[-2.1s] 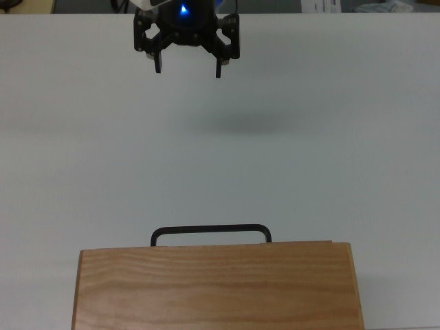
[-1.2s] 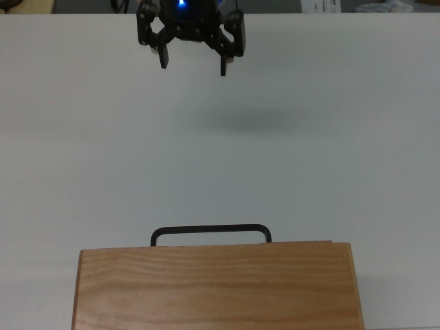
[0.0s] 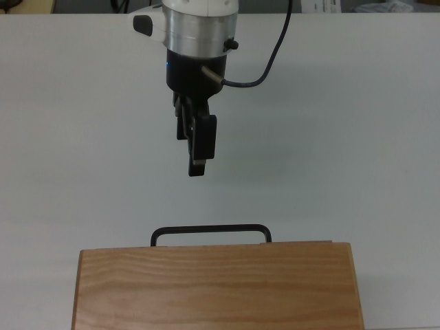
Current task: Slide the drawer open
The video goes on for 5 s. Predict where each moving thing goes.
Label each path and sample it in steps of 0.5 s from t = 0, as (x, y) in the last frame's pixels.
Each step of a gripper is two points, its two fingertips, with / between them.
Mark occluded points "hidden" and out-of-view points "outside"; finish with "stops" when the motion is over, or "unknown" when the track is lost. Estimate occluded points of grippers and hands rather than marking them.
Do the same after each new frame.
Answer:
wooden drawer with black handle: (217, 313) (217, 313) (217, 313) (217, 311) (217, 303) (217, 296) (216, 275) (216, 246) (215, 220) (214, 194) (213, 169)
gripper: (184, 140)/(195, 173) (183, 178)/(195, 208) (194, 214)/(208, 243) (212, 231)/(220, 246) (218, 237)/(219, 239) (221, 231)/(221, 233) (231, 205)/(232, 207) (230, 175)/(231, 177) (227, 149)/(228, 150) (225, 123)/(225, 125) (226, 98)/(226, 100)

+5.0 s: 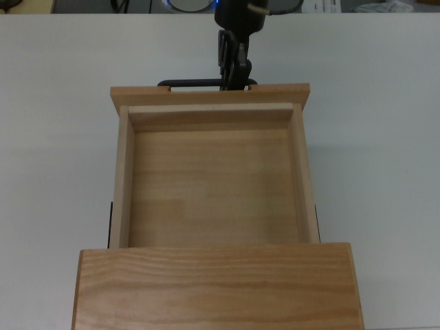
gripper: (226, 98)/(226, 100) (230, 87)/(233, 93) (237, 50)/(249, 70) (235, 36)/(255, 60) (230, 17)/(274, 34) (195, 7)/(247, 12) (179, 11)/(232, 13) (177, 11)/(229, 13) (176, 9)/(228, 11) (170, 4)/(223, 7) (170, 3)/(224, 6)

